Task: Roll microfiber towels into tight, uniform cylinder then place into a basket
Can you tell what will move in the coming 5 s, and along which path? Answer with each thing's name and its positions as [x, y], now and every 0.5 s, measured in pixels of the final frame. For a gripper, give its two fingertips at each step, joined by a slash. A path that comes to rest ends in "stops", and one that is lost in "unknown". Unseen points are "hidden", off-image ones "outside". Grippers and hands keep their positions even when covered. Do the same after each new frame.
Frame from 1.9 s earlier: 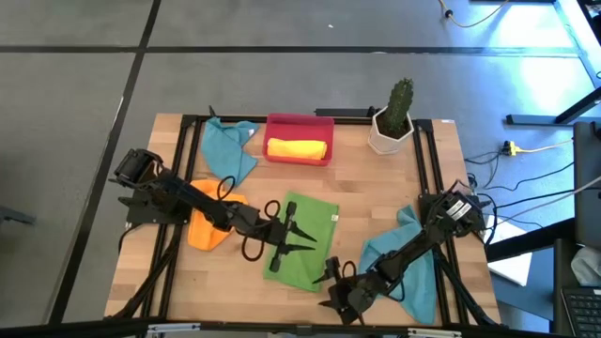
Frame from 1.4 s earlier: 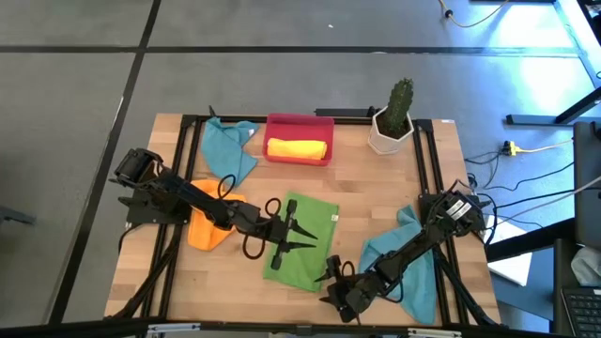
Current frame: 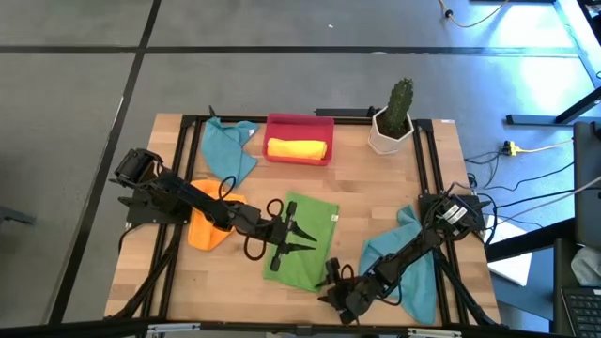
green microfiber towel: [301, 241] [302, 245] [303, 241] [303, 238] [303, 238] [303, 238] [303, 239] [303, 239] [308, 254] [308, 263] [309, 257]
robot's left gripper: [317, 242]/[315, 248] [310, 260]/[307, 267] [287, 268]/[282, 280] [277, 265]/[274, 278] [272, 272]/[268, 285] [276, 276]/[272, 286] [276, 274]/[272, 281] [274, 277]/[274, 277] [277, 296]/[277, 296] [279, 310]/[279, 310] [281, 288]/[281, 288]
robot's right gripper: [320, 295]/[316, 283] [319, 293]/[317, 289] [321, 275]/[321, 275] [321, 272]/[321, 272] [323, 272]/[323, 271] [322, 273]/[322, 272] [323, 273]/[323, 273] [324, 277]/[324, 276] [326, 305]/[326, 305] [327, 300]/[327, 300] [332, 277]/[332, 276]

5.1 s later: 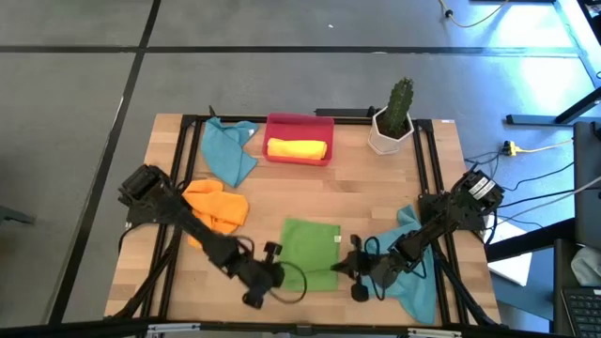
green microfiber towel: [309, 255] [309, 249] [310, 243] [313, 237] [315, 233] [319, 230] stops
robot's left gripper: [282, 280]/[282, 280] [289, 242]/[289, 242] [296, 229]/[296, 229] [297, 216]/[297, 216] [297, 235]/[297, 235] [305, 211]/[305, 211] [303, 202]/[303, 205] [305, 202]/[306, 210] [301, 224]/[302, 233] [297, 225]/[299, 233] [295, 228]/[297, 236]
robot's right gripper: [331, 269]/[331, 268] [331, 246]/[331, 245] [333, 235]/[334, 234] [340, 226]/[341, 226] [337, 239]/[337, 239] [345, 222]/[346, 221] [349, 218]/[351, 216] [353, 223]/[360, 214] [346, 224]/[350, 218] [314, 216]/[314, 216] [304, 211]/[304, 211]

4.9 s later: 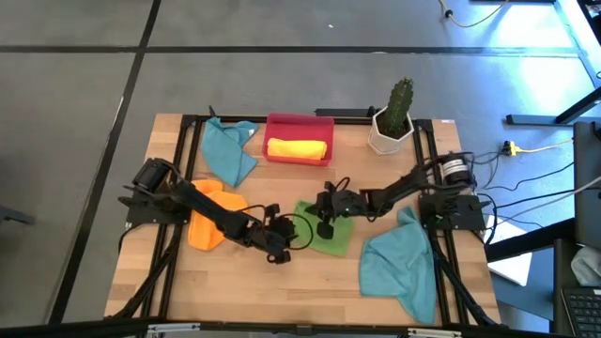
robot's left gripper: [295, 227]/[297, 235] [292, 239]/[293, 247] [294, 226]/[296, 234] [294, 227]/[296, 235] [290, 228]/[292, 236] [288, 235]/[290, 243] [290, 235]/[292, 243] [292, 253]/[292, 262] [287, 250]/[285, 258] [289, 242]/[285, 251] [289, 240]/[285, 249]
robot's right gripper: [305, 211]/[305, 211] [304, 206]/[304, 205] [300, 209]/[300, 208] [299, 201]/[299, 200] [295, 199]/[295, 199] [299, 193]/[300, 193] [300, 217]/[300, 216] [324, 262]/[323, 257] [333, 274]/[331, 260] [338, 265]/[336, 252] [339, 266]/[338, 253]

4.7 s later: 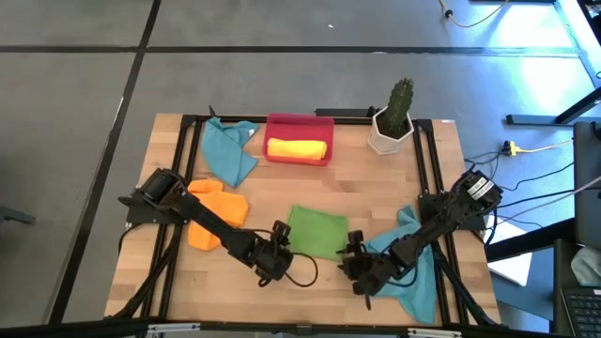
green microfiber towel: [316, 233] [316, 233] [316, 233] [316, 233] [311, 242] [306, 258] [307, 265] [307, 265] [305, 260] [301, 257] [300, 251]
robot's left gripper: [289, 243]/[285, 252] [289, 239]/[285, 247] [287, 240]/[286, 244] [286, 245]/[286, 245] [284, 254]/[284, 255] [282, 282]/[282, 282] [279, 285]/[279, 285] [282, 278]/[282, 278] [278, 281]/[278, 281] [275, 274]/[275, 274] [276, 265]/[276, 267]
robot's right gripper: [338, 266]/[337, 253] [340, 266]/[338, 253] [338, 263]/[337, 251] [339, 259]/[338, 251] [339, 257]/[339, 256] [340, 279]/[340, 278] [336, 280]/[336, 279] [339, 273]/[339, 273] [337, 272]/[337, 271] [333, 267]/[333, 267] [332, 255]/[332, 255]

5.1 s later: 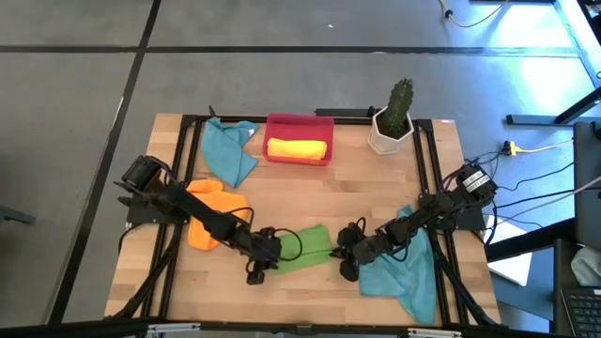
robot's left gripper: [278, 265]/[277, 269] [280, 254]/[278, 263] [277, 269]/[274, 277] [280, 267]/[276, 275] [281, 260]/[278, 267] [282, 257]/[282, 257] [281, 260]/[281, 260] [281, 267]/[281, 267] stops
robot's right gripper: [332, 255]/[332, 255] [333, 255]/[333, 255] [333, 255]/[333, 254] [333, 255]/[333, 255] [333, 255]/[333, 255] [333, 256]/[333, 255] [335, 267]/[334, 253] [332, 268]/[329, 256] [331, 263]/[328, 252] [334, 267]/[332, 257] [333, 272]/[331, 263]

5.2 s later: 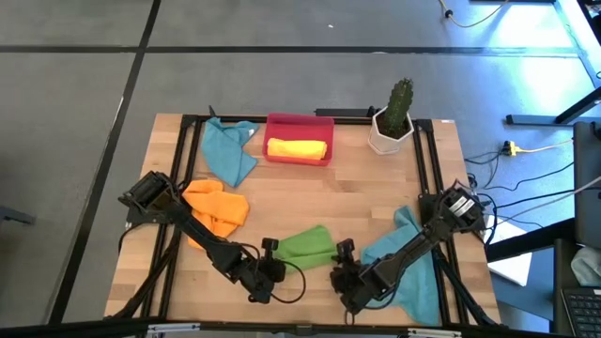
green microfiber towel: [304, 249] [301, 249] [298, 249] [298, 250] [299, 266] [289, 274] [289, 268] [289, 263] [282, 266] [285, 265] [286, 257]
robot's left gripper: [284, 270]/[284, 270] [283, 273]/[283, 273] [284, 276]/[284, 276] [282, 277]/[282, 277] [278, 289]/[278, 289] [266, 288]/[266, 288] [260, 283]/[260, 283] [260, 275]/[260, 275] [255, 274]/[255, 274] [260, 273]/[260, 273] [263, 262]/[263, 262]
robot's right gripper: [335, 268]/[333, 258] [330, 259]/[328, 249] [326, 249]/[325, 242] [327, 253]/[327, 252] [333, 287]/[333, 287] [318, 293]/[318, 293] [318, 280]/[318, 280] [320, 274]/[319, 274] [320, 266]/[318, 261] [319, 281]/[314, 270] [317, 281]/[313, 271]

